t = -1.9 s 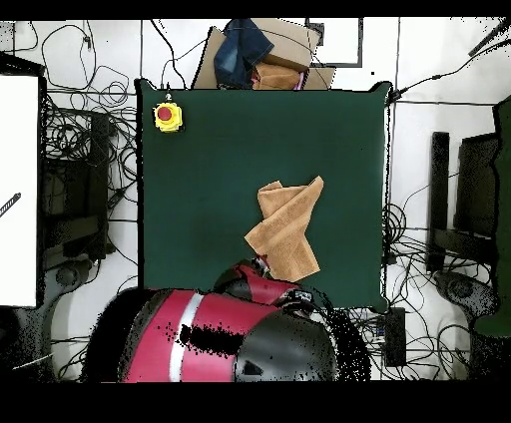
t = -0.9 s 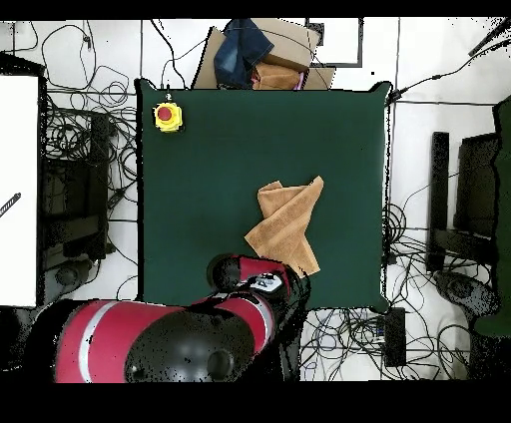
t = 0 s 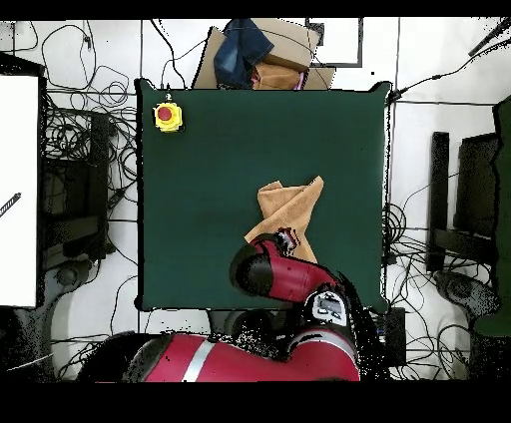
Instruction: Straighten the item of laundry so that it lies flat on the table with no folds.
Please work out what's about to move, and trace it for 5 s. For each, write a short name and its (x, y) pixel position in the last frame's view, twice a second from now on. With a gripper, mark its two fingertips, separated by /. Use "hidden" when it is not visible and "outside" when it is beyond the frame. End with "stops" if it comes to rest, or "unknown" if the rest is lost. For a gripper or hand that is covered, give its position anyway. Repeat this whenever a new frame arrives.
gripper: (276, 237)/(287, 230) (262, 239)/(273, 231) (252, 240)/(262, 232) (249, 243)/(259, 235) (247, 253)/(257, 245) (246, 260)/(256, 252) (246, 261)/(256, 253) (247, 253)/(256, 245) (244, 242)/(254, 235) stops

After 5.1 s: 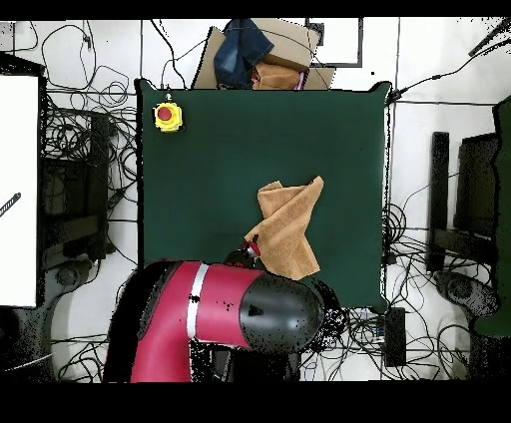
gripper: (245, 243)/(254, 236) (244, 245)/(253, 238) (244, 244)/(253, 237) (244, 244)/(253, 237) (244, 244)/(253, 237) (244, 244)/(253, 237) (244, 244)/(253, 237) (248, 241)/(249, 241) (249, 242)/(249, 242) (246, 239)/(246, 239) (238, 229)/(238, 229)

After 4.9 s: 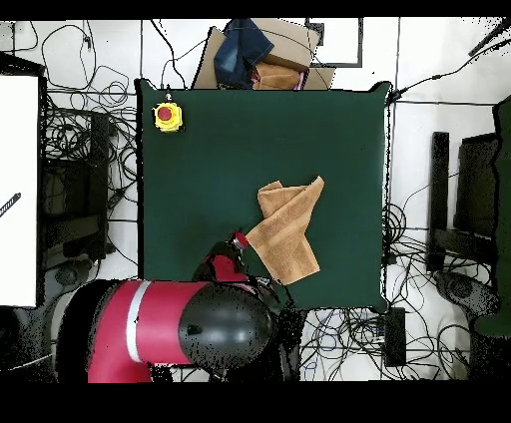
gripper: (240, 230)/(240, 230) (238, 228)/(238, 228) (242, 228)/(242, 228) (243, 232)/(243, 232) (242, 235)/(247, 232) (246, 237)/(255, 230) (247, 238)/(256, 232) (249, 246)/(257, 240) (246, 252)/(255, 245) stops

